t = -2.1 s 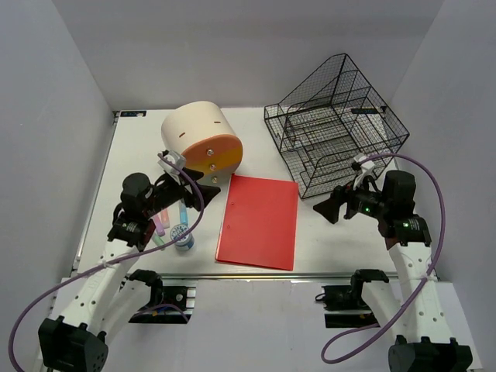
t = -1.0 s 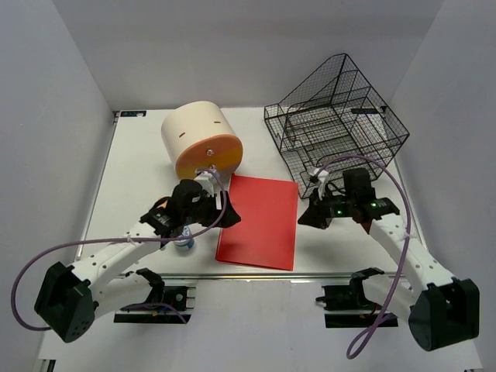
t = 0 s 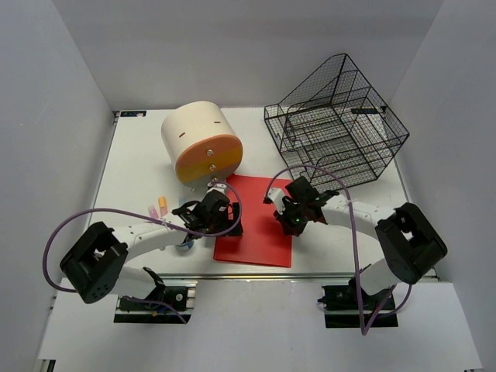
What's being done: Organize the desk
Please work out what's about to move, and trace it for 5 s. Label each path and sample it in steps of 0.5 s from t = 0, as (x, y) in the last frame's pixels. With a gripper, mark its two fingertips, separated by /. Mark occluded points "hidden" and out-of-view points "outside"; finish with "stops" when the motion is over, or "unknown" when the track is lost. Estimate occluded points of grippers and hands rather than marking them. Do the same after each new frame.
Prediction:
red folder: (257, 220) (259, 221) (263, 221) (265, 221) (267, 219) (269, 219) (271, 218) (275, 218) stops
robot's left gripper: (218, 230)/(241, 230) (224, 233)/(244, 232) (231, 240)/(247, 238) (235, 235)/(247, 232) (236, 235)/(247, 231) (242, 237)/(246, 235) (243, 238)/(244, 238) (242, 231)/(243, 231) (242, 230)/(242, 230) (233, 237)/(243, 231) (233, 235)/(243, 230)
robot's right gripper: (285, 233)/(285, 233) (279, 227)/(279, 227) (276, 224)/(276, 224) (276, 224)/(276, 224) (276, 222)/(276, 222) (275, 221)/(275, 221) (275, 221)/(275, 221) (279, 238)/(284, 224) (280, 252)/(281, 228) (274, 259)/(273, 234) (268, 270)/(264, 247)

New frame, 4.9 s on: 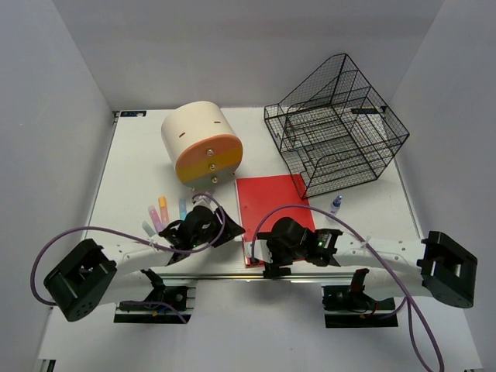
robot's left gripper: (234, 236)/(244, 230) (230, 233)/(239, 227) (226, 234)/(236, 228) (225, 236)/(234, 229) (224, 235)/(234, 228) (224, 237)/(233, 230) (224, 236)/(234, 229) (227, 238)/(240, 229) (240, 237)/(252, 227) (255, 229)/(256, 227) (253, 228)/(254, 227)
robot's right gripper: (269, 269)/(265, 245) (263, 265)/(261, 245) (262, 266)/(260, 250) (260, 262)/(258, 251) (261, 259)/(260, 252) (261, 253)/(261, 252) (260, 251)/(260, 251) (260, 247)/(260, 247) (262, 250)/(262, 250) (262, 253)/(262, 253) (269, 266)/(264, 245)

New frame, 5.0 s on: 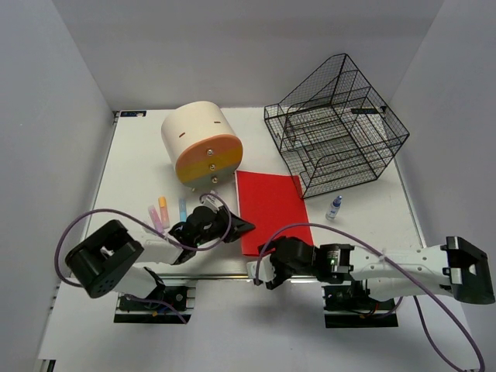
red folder: (274, 215) (268, 230) (260, 225) (258, 199) (260, 157) (273, 106) (291, 86) (309, 65) (318, 68) (320, 84) (323, 88)
robot's left gripper: (253, 228)/(254, 227) (244, 241)/(246, 240) (240, 236)/(242, 235) (230, 215)/(232, 216) (232, 178)/(235, 179) (246, 128)/(250, 129) (262, 102)/(265, 103) (268, 82)/(270, 83) (271, 83)/(272, 85) (276, 91)/(277, 92) (278, 93)/(278, 94)
robot's right gripper: (269, 266)/(264, 245) (270, 242)/(270, 222) (267, 186)/(269, 183) (261, 145)/(283, 122) (284, 93)/(308, 83) (329, 85)/(341, 84) (337, 102)/(345, 97) (340, 110)/(348, 104) (345, 104)/(352, 96) (338, 108)/(338, 105) (332, 110)/(332, 110)

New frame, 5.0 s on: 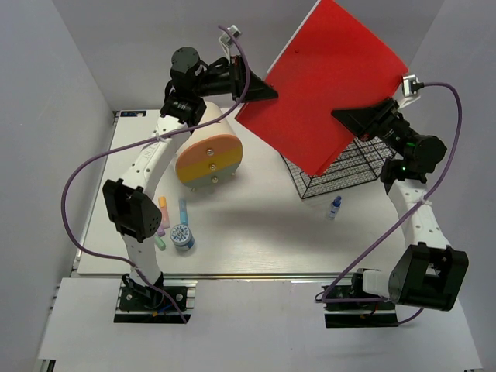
red folder: (322, 88) (334, 88) (347, 101) (358, 111) (356, 122) (354, 124) (352, 119) (351, 122) (349, 123) (347, 125) (351, 129)
robot's left gripper: (278, 93)/(278, 94) (271, 86)/(275, 86) (212, 97)/(228, 103) (203, 127)/(219, 132) (201, 131)/(217, 138) (204, 132)/(219, 139) (204, 131)/(219, 138) (204, 131)/(219, 137) (204, 132)/(219, 138) (200, 132)/(215, 139) (197, 132)/(213, 140)
robot's right gripper: (332, 109)/(332, 109) (339, 110)/(339, 110) (357, 108)/(357, 108) (367, 115)/(367, 115) (364, 126)/(364, 126) (362, 127)/(362, 127) (359, 125)/(359, 125) (357, 125)/(357, 126) (359, 112)/(357, 133) (359, 115)/(359, 137) (368, 117)/(370, 140)

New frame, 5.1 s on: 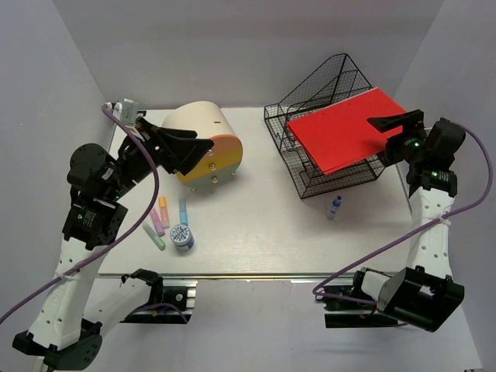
robot's left gripper: (196, 132)/(212, 140) (195, 132)/(211, 140) (197, 135)/(212, 144) (211, 143)/(224, 149) (209, 169)/(221, 168) (209, 189)/(226, 182) (213, 190)/(231, 182) (216, 157)/(221, 155) (206, 161)/(222, 156) (206, 158)/(219, 155) (205, 158)/(215, 155)
robot's right gripper: (370, 119)/(372, 142) (370, 129)/(374, 151) (372, 137)/(383, 156) (364, 145)/(376, 147) (340, 169)/(346, 161) (299, 184)/(305, 172) (285, 180)/(285, 180) (282, 180)/(282, 180) (282, 177)/(283, 176) (285, 176)/(286, 174) (287, 175)/(287, 173)

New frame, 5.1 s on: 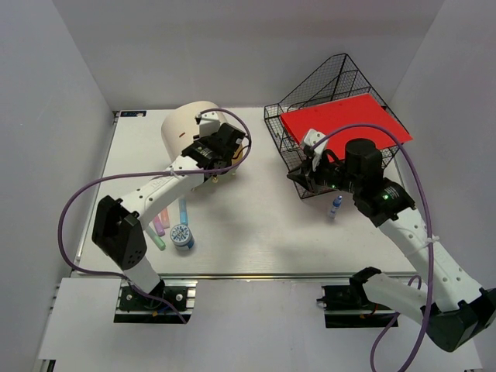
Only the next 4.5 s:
orange drawer of round organizer: (208, 146) (211, 149) (215, 153) (218, 157) stops
robot's left gripper: (205, 157)/(214, 155) (209, 159)/(215, 157) (219, 169)/(225, 168) (226, 179)/(229, 179) (215, 178)/(236, 174) (207, 195)/(226, 195) (163, 237)/(191, 232) (169, 240)/(196, 234) (170, 237)/(194, 228) (172, 240)/(193, 231)
robot's right gripper: (287, 174)/(288, 173) (288, 174)/(289, 172) (288, 174)/(289, 172) (288, 174)/(289, 172) (289, 175)/(289, 174) (284, 188)/(297, 167) (275, 191)/(277, 188) (277, 192)/(279, 187) stops

